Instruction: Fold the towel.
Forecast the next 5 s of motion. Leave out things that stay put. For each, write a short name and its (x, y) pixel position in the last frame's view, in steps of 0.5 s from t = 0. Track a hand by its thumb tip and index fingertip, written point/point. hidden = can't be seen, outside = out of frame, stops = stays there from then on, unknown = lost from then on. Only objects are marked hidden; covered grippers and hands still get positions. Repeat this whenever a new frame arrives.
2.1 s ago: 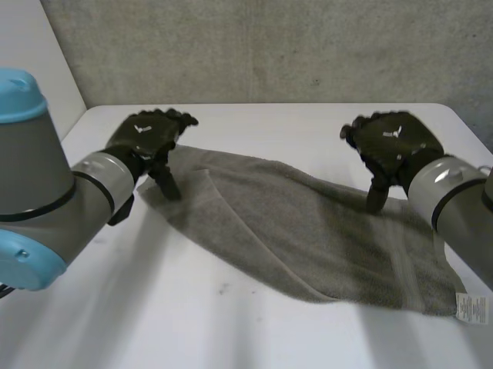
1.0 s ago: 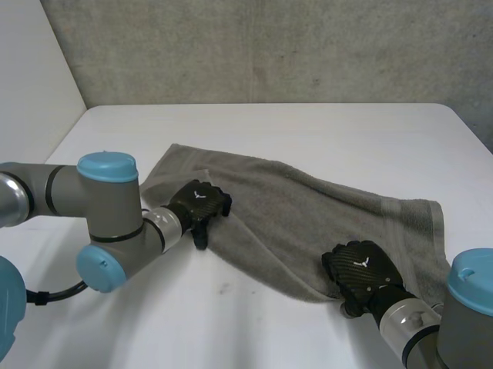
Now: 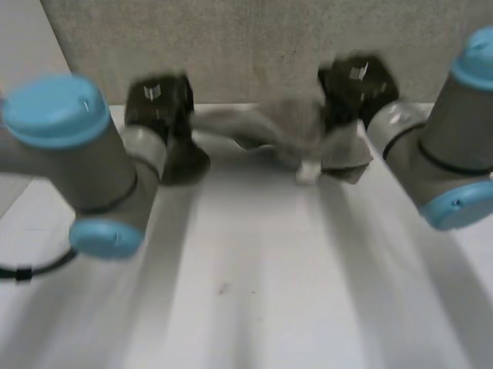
gray towel: (270, 137) (265, 208) (265, 216) (264, 217) (264, 217) (262, 215) (261, 214) (262, 213) (263, 209) (263, 204) (259, 200)
left hand: (185, 132)/(191, 118) (195, 231)/(213, 179) (191, 223)/(213, 160) (183, 224)/(205, 180) (176, 226)/(197, 200) (174, 203)/(191, 187) (173, 206)/(188, 191) (164, 205)/(178, 193) (146, 179)/(157, 169) (127, 153)/(136, 146) (112, 143)/(120, 138)
right hand: (331, 125)/(324, 96) (338, 231)/(322, 209) (339, 252)/(322, 228) (339, 258)/(321, 233) (340, 263)/(321, 237) (340, 264)/(321, 237) (340, 263)/(322, 237) (330, 272)/(310, 237) (311, 287)/(290, 237) (293, 302)/(271, 237) (318, 275)/(302, 227)

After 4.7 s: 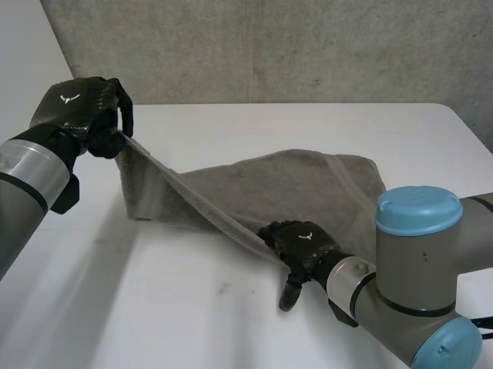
gray towel: (263, 202) (257, 198) (259, 209) (270, 227) (243, 101) (258, 169) (264, 192) (266, 188) (276, 185) (275, 167) (241, 120)
left hand: (119, 142)/(128, 136) (107, 143)/(115, 139) (100, 155)/(109, 150) (111, 175)/(120, 169) (94, 49)/(103, 43) (118, 129)/(126, 123) (121, 159)/(128, 152) (116, 160)/(122, 153) (127, 149)/(134, 143) (124, 132)/(132, 126) (81, 115)/(90, 107)
right hand: (286, 307)/(263, 237) (340, 254)/(328, 220) (378, 226)/(364, 206) (391, 219)/(370, 200) (357, 103)/(346, 82) (347, 198)/(324, 173) (369, 223)/(350, 202) (398, 214)/(389, 200) (400, 170)/(389, 151) (397, 135)/(381, 113) (374, 159)/(353, 138)

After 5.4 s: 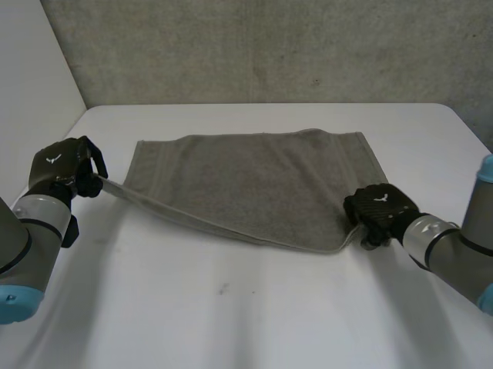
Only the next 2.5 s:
gray towel: (250, 187) (253, 184) (254, 181) (263, 187) (271, 197) (277, 205)
left hand: (98, 184)/(105, 178) (93, 179)/(100, 171) (91, 181)/(99, 174) (89, 199)/(98, 192) (110, 184)/(117, 176) (126, 172)/(132, 163)
right hand: (367, 244)/(353, 222) (391, 228)/(375, 207) (411, 224)/(403, 210) (456, 211)/(431, 184) (426, 190)/(404, 167) (403, 173)/(382, 152)

